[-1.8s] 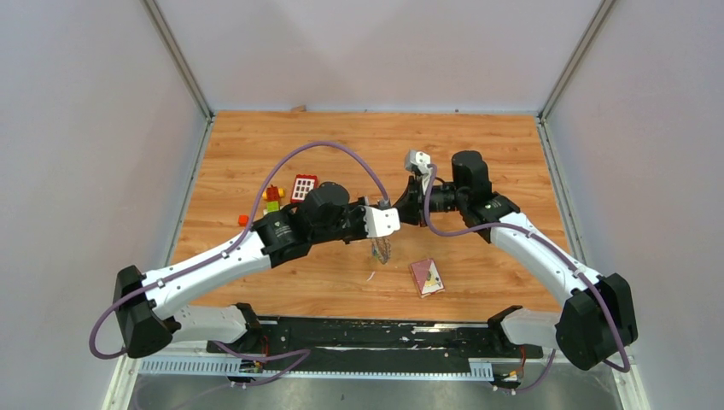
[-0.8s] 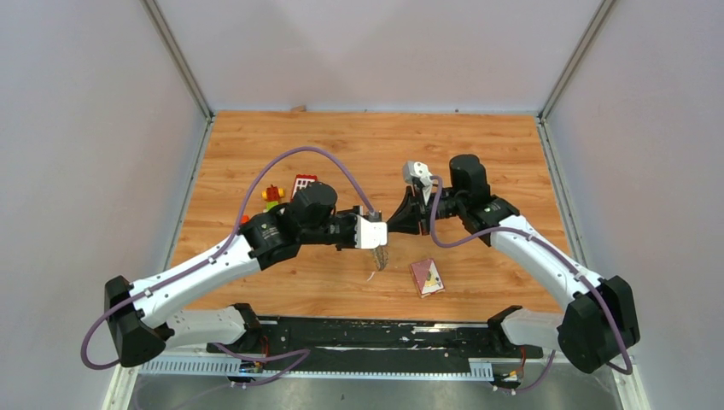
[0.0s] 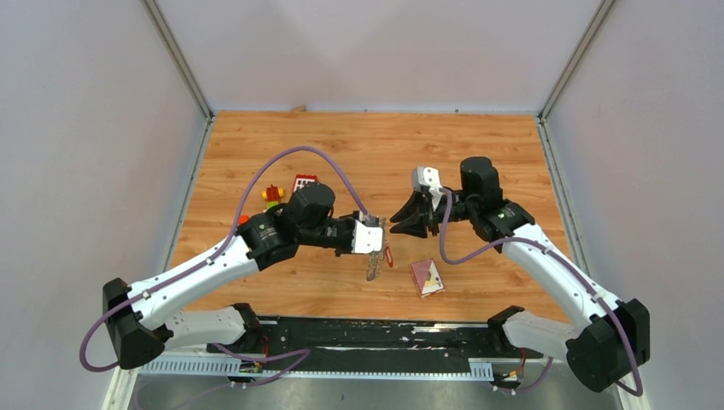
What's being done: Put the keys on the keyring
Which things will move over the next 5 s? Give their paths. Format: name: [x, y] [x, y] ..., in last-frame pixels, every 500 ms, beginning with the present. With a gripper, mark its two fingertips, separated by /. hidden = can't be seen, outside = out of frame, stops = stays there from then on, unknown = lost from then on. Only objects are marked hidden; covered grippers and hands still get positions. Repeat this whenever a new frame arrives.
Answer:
metal keyring with keys: [376, 254] [379, 254] [382, 253] [383, 253] [385, 253] [388, 248] [392, 246] [395, 244] stops
robot's left gripper: [380, 240]/[380, 240] [382, 242]/[382, 242] [388, 235]/[388, 235] [389, 232]/[389, 232] [389, 231]/[389, 231] [383, 222]/[383, 232] [390, 220]/[389, 231] [391, 223]/[390, 235] [390, 224]/[390, 235] [399, 222]/[399, 231] [399, 225]/[399, 228]
robot's right gripper: [389, 229]/[389, 221] [397, 238]/[395, 223] [394, 238]/[392, 224] [392, 233]/[391, 227] [391, 230]/[390, 229] [393, 228]/[393, 227] [396, 226]/[396, 225] [402, 223]/[402, 222] stops

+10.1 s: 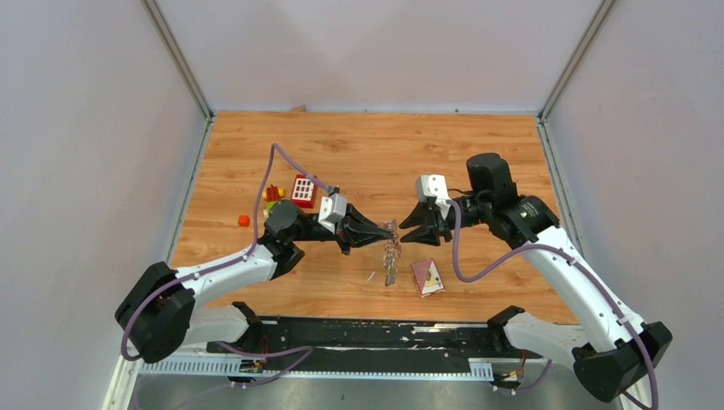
robot's right gripper: [400, 239]/[398, 228] [395, 240]/[394, 232] [394, 237]/[394, 236] [398, 235]/[398, 234] [405, 238]/[405, 237] [407, 237]/[407, 236] [406, 238]/[406, 237] [406, 238]/[406, 237] [406, 238]/[406, 237] [414, 243]/[414, 225] [403, 255]/[401, 232]

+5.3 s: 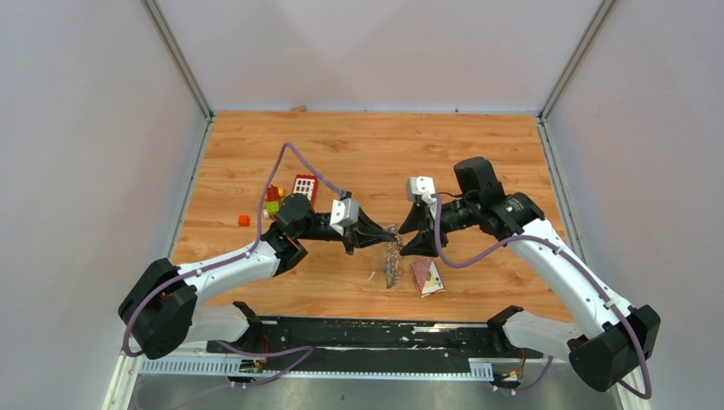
robot's right gripper: [400, 252]/[398, 234] [399, 246]/[398, 241] [400, 244]/[399, 242] [397, 249]/[397, 245] [399, 249]/[398, 240] [398, 247]/[398, 246] [398, 250]/[397, 249] [393, 250]/[393, 247] [401, 250]/[399, 239] [397, 245]/[396, 235] [394, 242]/[393, 234]

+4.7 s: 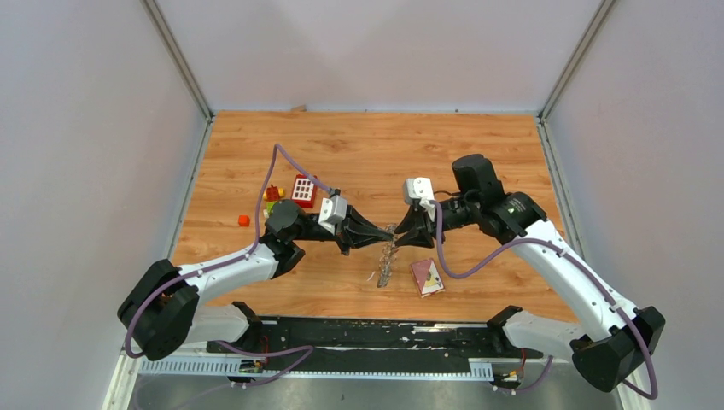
metal keyring with keys: [388, 256] [393, 254] [390, 255] [395, 253] [406, 256] [401, 256] [400, 255] [401, 256] [400, 256] [398, 256] [391, 257]
robot's right gripper: [395, 243]/[394, 234] [393, 242]/[393, 236] [393, 239]/[393, 238] [401, 239]/[401, 238] [409, 241]/[409, 240] [406, 240]/[406, 239] [405, 240]/[405, 240] [404, 240]/[404, 240] [404, 240]/[404, 240] [404, 241]/[404, 240] [410, 246]/[409, 229]

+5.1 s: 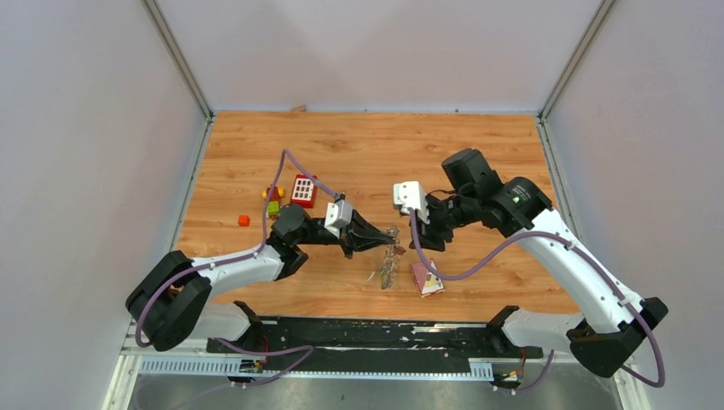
robot's right gripper: [410, 246]/[409, 228] [404, 246]/[403, 232] [398, 243]/[397, 231] [396, 242]/[394, 233] [394, 240]/[394, 239] [400, 237]/[400, 236] [402, 249]/[401, 248] stops

